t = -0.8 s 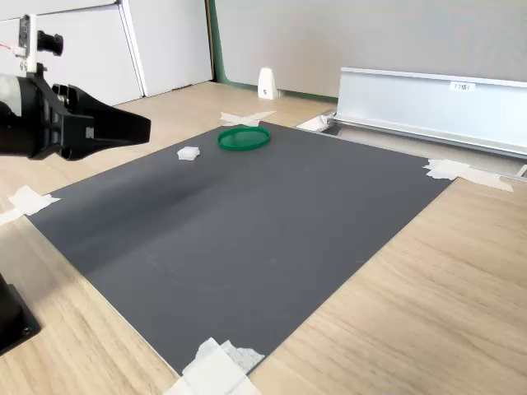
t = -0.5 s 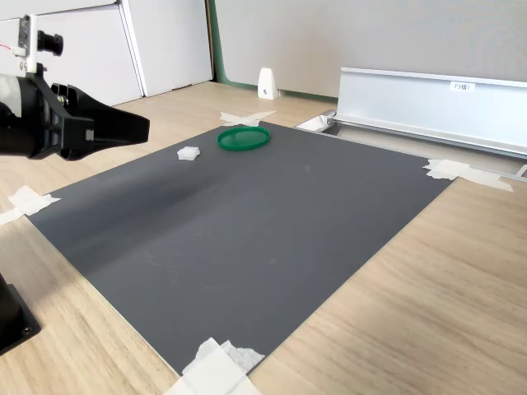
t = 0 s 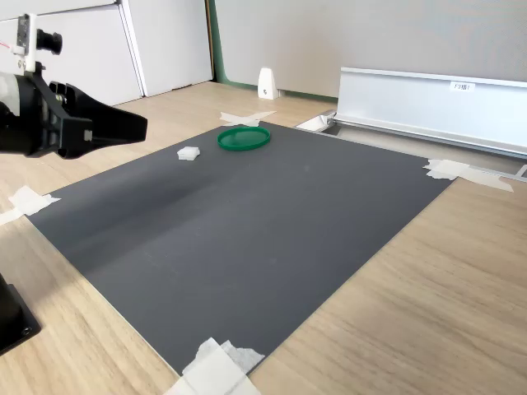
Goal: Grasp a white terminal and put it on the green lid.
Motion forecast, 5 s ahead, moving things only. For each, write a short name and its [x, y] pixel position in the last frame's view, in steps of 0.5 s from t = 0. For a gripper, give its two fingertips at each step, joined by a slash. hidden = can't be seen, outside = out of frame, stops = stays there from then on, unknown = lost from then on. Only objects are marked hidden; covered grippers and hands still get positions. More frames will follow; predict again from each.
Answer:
black robot gripper: [143, 128]/[147, 130] [133, 47]/[136, 49] [149, 40]/[154, 40] [165, 32]/[172, 31] [170, 43]/[180, 41] [151, 59]/[192, 56] [147, 76]/[194, 73] [156, 108]/[200, 107] [151, 130]/[193, 131] [164, 142]/[204, 144] [167, 146]/[205, 148]

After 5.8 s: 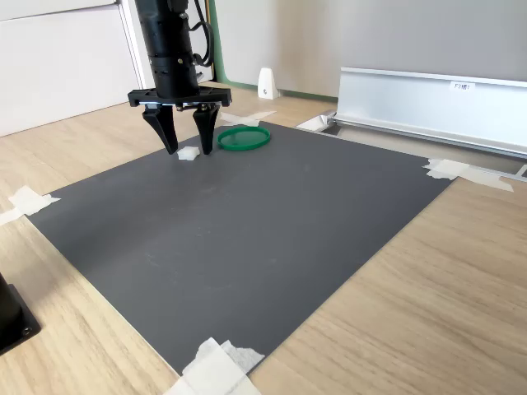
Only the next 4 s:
white terminal block: [189, 153] [208, 127] [227, 101] [240, 102] [243, 130] [242, 137] stops
black robot gripper: [171, 153]/[207, 154] [193, 129]/[224, 128] [215, 105]/[241, 103] [230, 107]/[253, 104] [232, 136]/[255, 133] [224, 111]/[253, 107] [217, 64]/[249, 58] outside [110, 2]/[114, 4]

